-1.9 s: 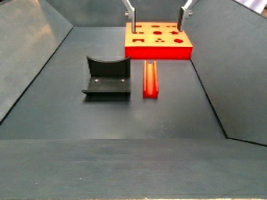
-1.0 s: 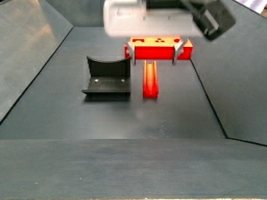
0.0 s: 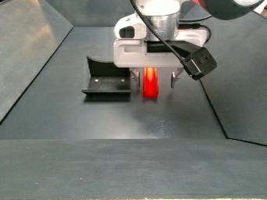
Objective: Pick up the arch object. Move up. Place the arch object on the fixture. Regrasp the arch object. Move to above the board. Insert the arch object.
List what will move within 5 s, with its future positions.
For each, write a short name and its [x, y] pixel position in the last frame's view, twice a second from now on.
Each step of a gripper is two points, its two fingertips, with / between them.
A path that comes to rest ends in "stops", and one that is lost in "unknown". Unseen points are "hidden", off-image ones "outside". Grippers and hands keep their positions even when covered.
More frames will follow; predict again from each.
red arch-shaped peg: [151, 80] [151, 80] [155, 79] [157, 79] [156, 74] [155, 68] [157, 52] [159, 34] [158, 17] [141, 11] [125, 8]
gripper: [140, 86]/[169, 87] [142, 86]/[171, 87] [142, 88]/[171, 88] [150, 87]/[163, 87] [147, 86]/[160, 86] [147, 78]/[161, 79] [148, 66]/[162, 67] [150, 44]/[166, 44] [150, 25]/[167, 25] [131, 18]/[148, 19] [117, 14]/[133, 15]

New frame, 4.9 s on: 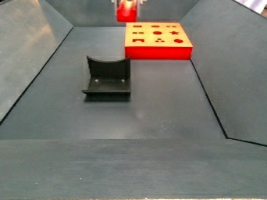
red arch-shaped peg: [127, 8] [115, 11] [107, 15] [106, 20] [108, 33] [109, 54] [108, 63] stops
gripper: [119, 15]/[136, 16] [107, 13]/[123, 14] [95, 26]/[113, 27] [97, 26]/[114, 26] [100, 40]/[116, 40] [102, 64]/[116, 64] [101, 79]/[114, 79] [92, 77]/[122, 77] [87, 57]/[120, 58] [84, 41]/[119, 41] [82, 5]/[118, 4]

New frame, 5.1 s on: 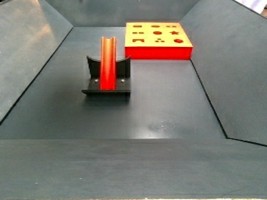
red arch-shaped peg: [108, 64] [108, 64] [108, 64] [108, 64] [108, 64] [108, 64] [108, 64] [106, 61] [102, 55] [98, 48] [90, 31]
gripper: outside outside outside outside outside outside [91, 17]/[124, 13] [94, 42]/[124, 38] [103, 52]/[116, 51] [91, 38]/[107, 36] [78, 12]/[98, 11]

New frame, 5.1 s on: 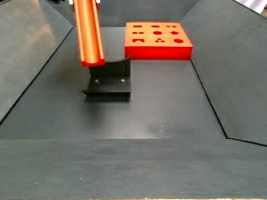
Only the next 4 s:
red arch-shaped peg: [88, 28] [118, 5] hidden hidden hidden [141, 5] [139, 15] [138, 19] [140, 21]
gripper: [78, 9]/[98, 8] outside outside outside outside outside outside [132, 5]/[144, 5] [135, 10]/[146, 11]

